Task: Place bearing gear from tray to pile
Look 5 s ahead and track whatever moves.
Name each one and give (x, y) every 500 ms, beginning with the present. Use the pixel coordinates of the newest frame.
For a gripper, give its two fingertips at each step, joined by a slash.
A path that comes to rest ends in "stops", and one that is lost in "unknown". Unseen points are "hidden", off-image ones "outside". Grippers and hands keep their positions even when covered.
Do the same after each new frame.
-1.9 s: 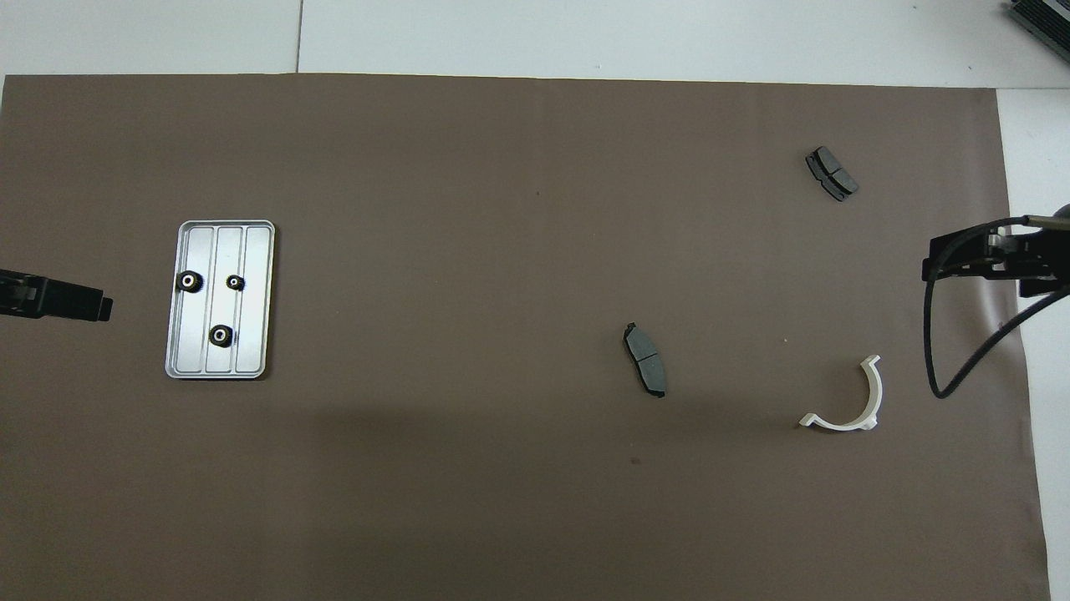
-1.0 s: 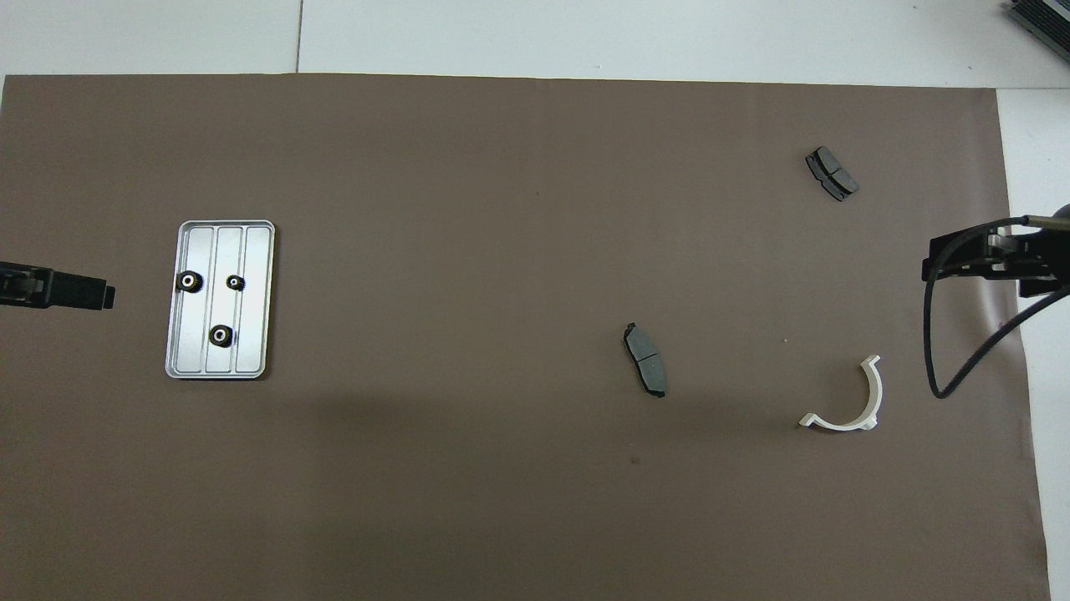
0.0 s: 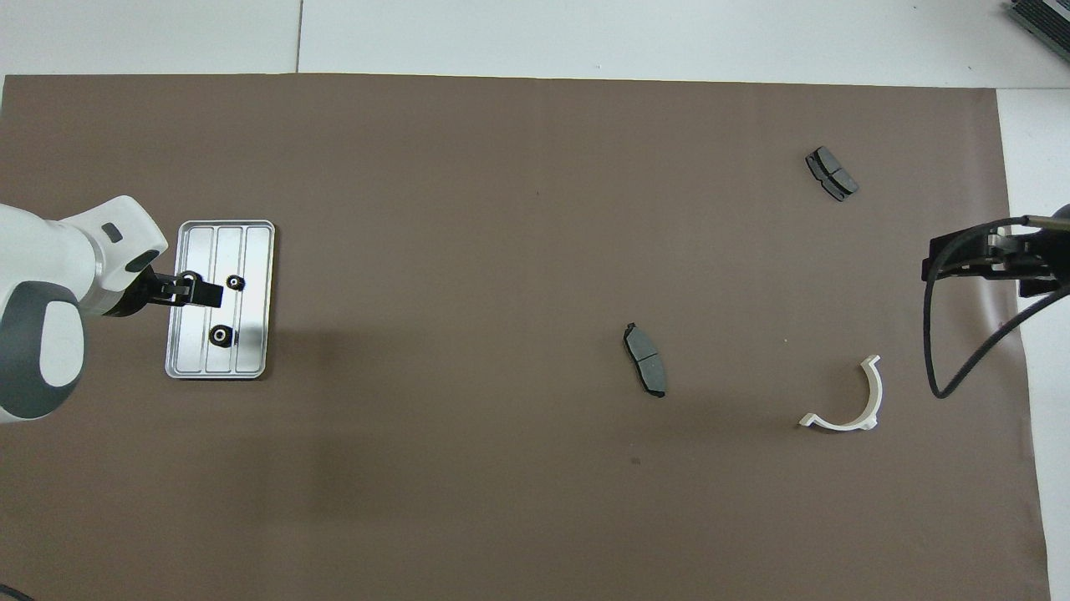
black bearing gear: (221, 336) (221, 336) (221, 336) (221, 336) (221, 336) (221, 336) (222, 324) (266, 301) (416, 322) hidden (518, 337)
robot's left gripper: (213, 295)/(147, 290) (233, 318)/(173, 313) (242, 319)/(191, 315) (247, 332)/(202, 329) (246, 334)/(207, 332) (239, 333)/(216, 331) (238, 316)/(215, 316) (350, 303)/(327, 307) (463, 331)/(441, 337) (529, 328)/(506, 335) (536, 301)/(481, 320)

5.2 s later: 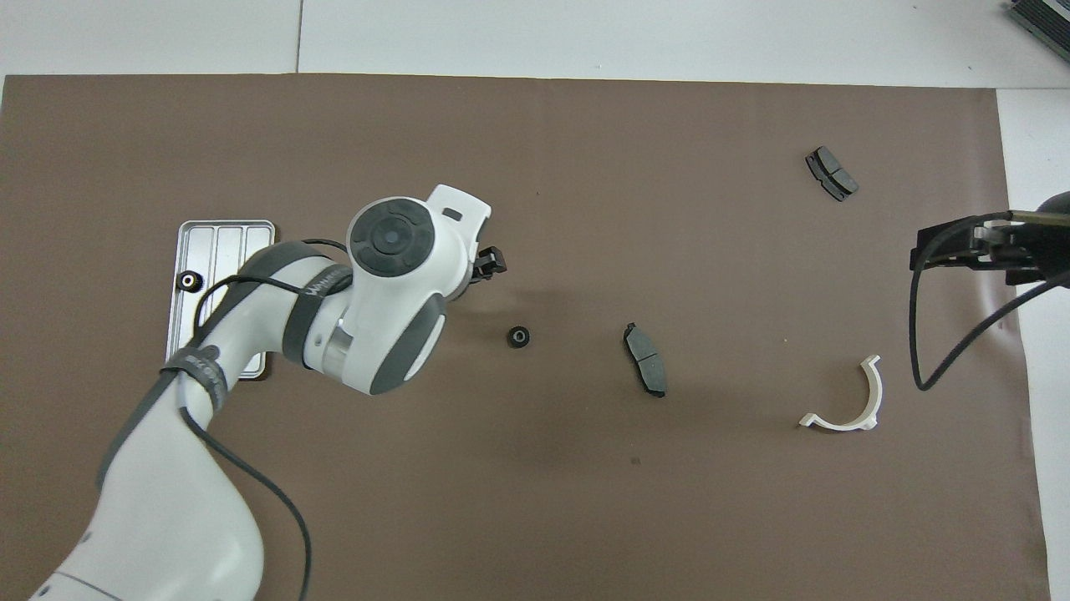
small black bearing gear: hidden hidden (236, 282) (236, 282) (236, 282) (236, 282) (235, 280) (233, 273) (238, 259) (389, 271) hidden
robot's left gripper: (487, 272)/(431, 292) (307, 250)/(245, 259) (229, 268)/(172, 271) (253, 279)/(207, 284) (255, 285)/(220, 289) (249, 285)/(228, 287) (246, 285)/(231, 286) (244, 280)/(231, 282) (251, 256)/(237, 258) (388, 272)/(375, 276) (494, 331)/(481, 335)
robot's right gripper: (1008, 273)/(918, 260) (860, 270)/(777, 268) (684, 294)/(611, 293) (582, 327)/(516, 328) (550, 336)/(490, 341) (550, 328)/(497, 334) (545, 333)/(500, 337) (532, 332)/(511, 333) (579, 293)/(557, 292) (697, 289)/(675, 289) (736, 322)/(714, 323)

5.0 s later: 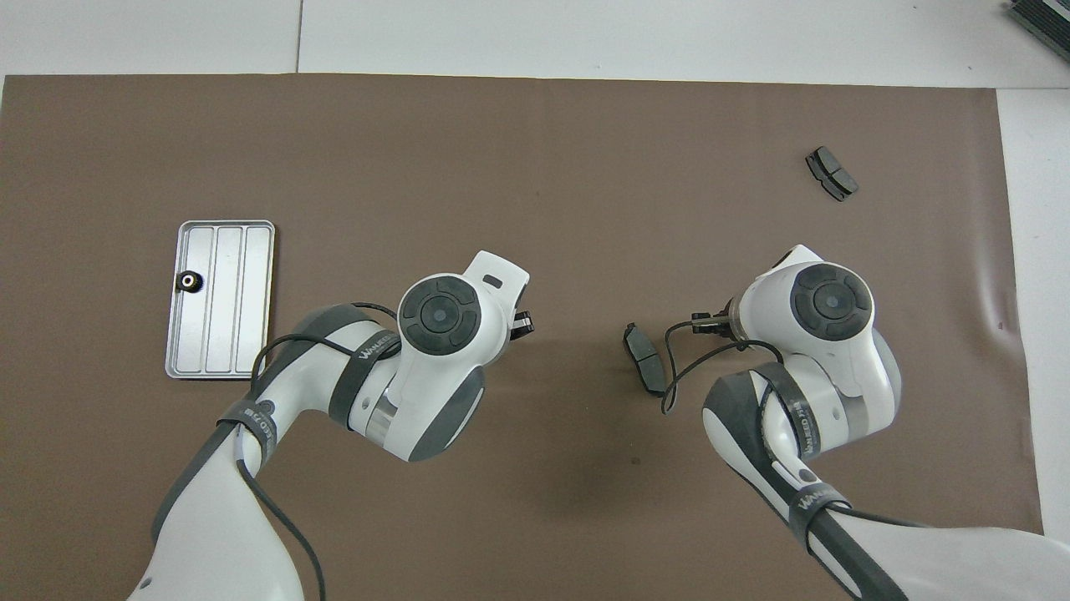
robot's left gripper: (498, 334)/(485, 338) (525, 329)/(486, 342) (404, 259)/(362, 275) (243, 257)/(200, 264) (193, 283)/(151, 290) (196, 274)/(159, 293) (223, 257)/(195, 287) (220, 257)/(197, 291) (219, 272)/(199, 304) (211, 280)/(189, 311) (197, 275)/(178, 307)
robot's right gripper: (736, 324)/(715, 325) (751, 331)/(705, 333) (748, 308)/(687, 309) (650, 317)/(588, 318) (575, 331)/(518, 332) (532, 334)/(483, 335) (525, 338)/(490, 339) (513, 342)/(493, 343) (530, 318)/(516, 318) (644, 271)/(629, 272) (725, 247)/(710, 251)

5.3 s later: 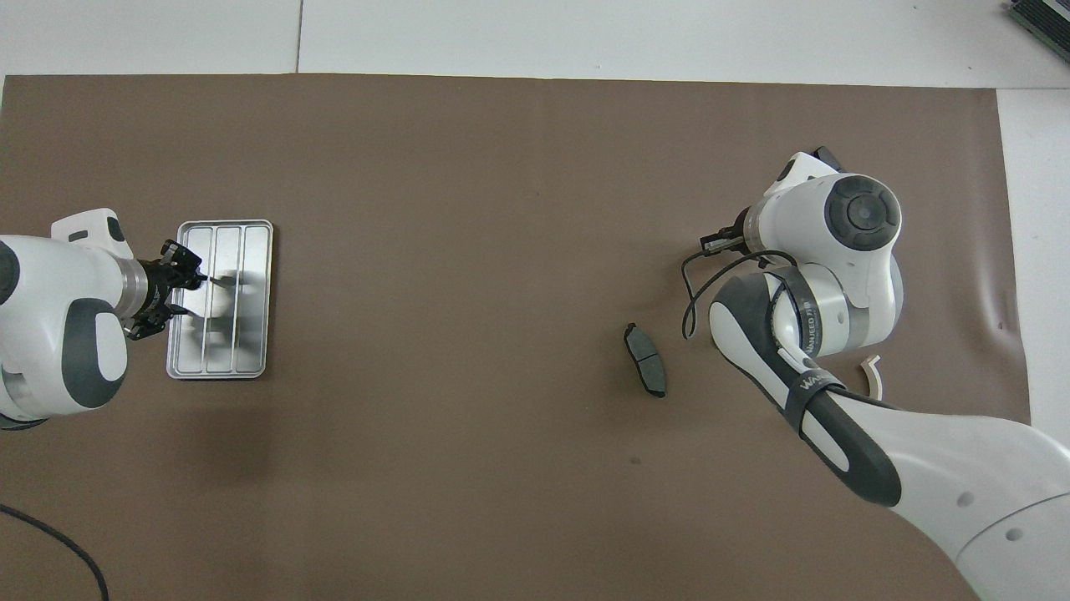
black bearing gear: (189, 280) (189, 280) (189, 280) (189, 280) (189, 280) (208, 272) hidden hidden hidden (510, 321) (510, 321)
robot's left gripper: (196, 273)/(179, 305) (196, 263)/(182, 295) (195, 261)/(182, 291) (196, 263)/(187, 285) (196, 264)/(188, 282) (204, 261)/(195, 279) (303, 246)/(293, 264) (450, 284)/(436, 300) (519, 309)/(499, 321) (545, 295)/(497, 316) (392, 223)/(336, 242)
robot's right gripper: (732, 235)/(719, 239) (734, 228)/(700, 237) (779, 205)/(717, 209) (875, 221)/(801, 215) (932, 254)/(849, 246) (952, 249)/(867, 239) (947, 246)/(863, 236) (942, 249)/(858, 240) (934, 254)/(851, 246) (918, 256)/(836, 247) (800, 273)/(724, 271)

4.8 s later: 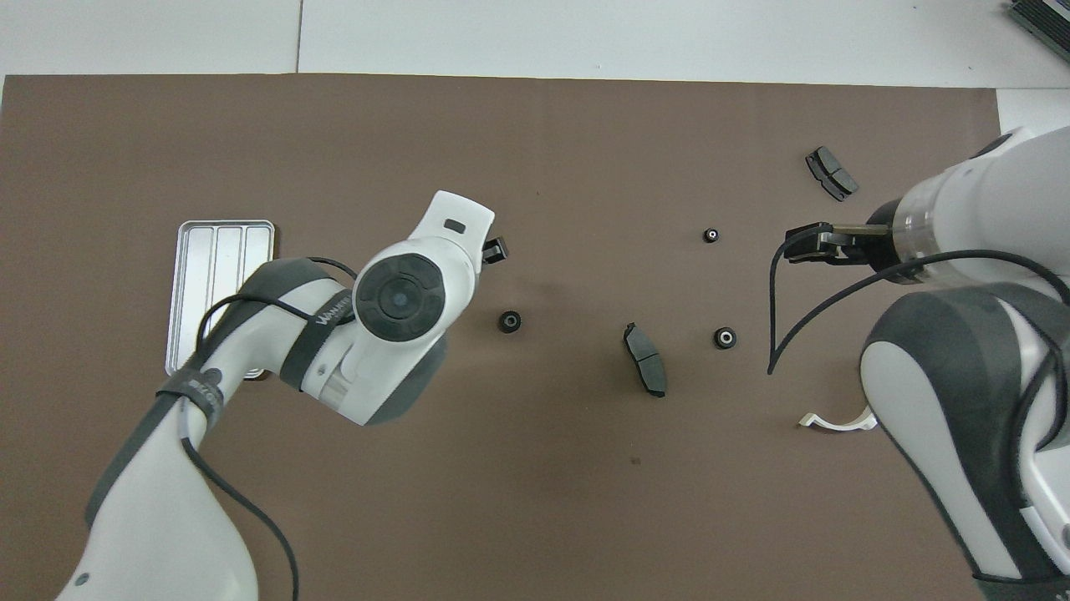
black bearing gear: (510, 321) (510, 321) (510, 321) hidden hidden hidden hidden hidden hidden hidden (780, 301)
robot's left gripper: (488, 251)/(437, 273) (302, 225)/(242, 234) (181, 238)/(114, 237) (122, 251)/(35, 249) (126, 258)/(40, 256) stops
robot's right gripper: (877, 261)/(798, 253) (704, 288)/(635, 286) (587, 319)/(525, 316) (545, 315)/(487, 314) (534, 310)/(488, 310) (529, 312)/(497, 312) (528, 311)/(507, 311) (584, 271)/(562, 270) (714, 257)/(692, 257) (780, 276)/(758, 278) (794, 290)/(771, 292)

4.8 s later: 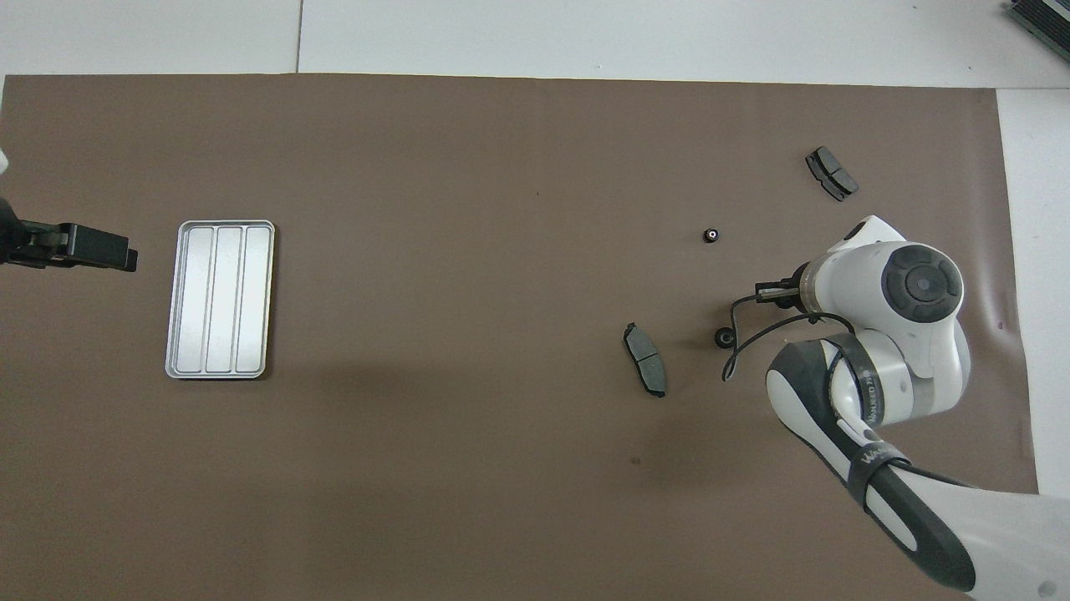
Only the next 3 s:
robot's right gripper: (793, 288)/(772, 289) (813, 287)/(763, 290) (869, 260)/(800, 258) (990, 254)/(903, 245) (1015, 266)/(922, 255) (996, 278)/(906, 268) (992, 282)/(902, 272)

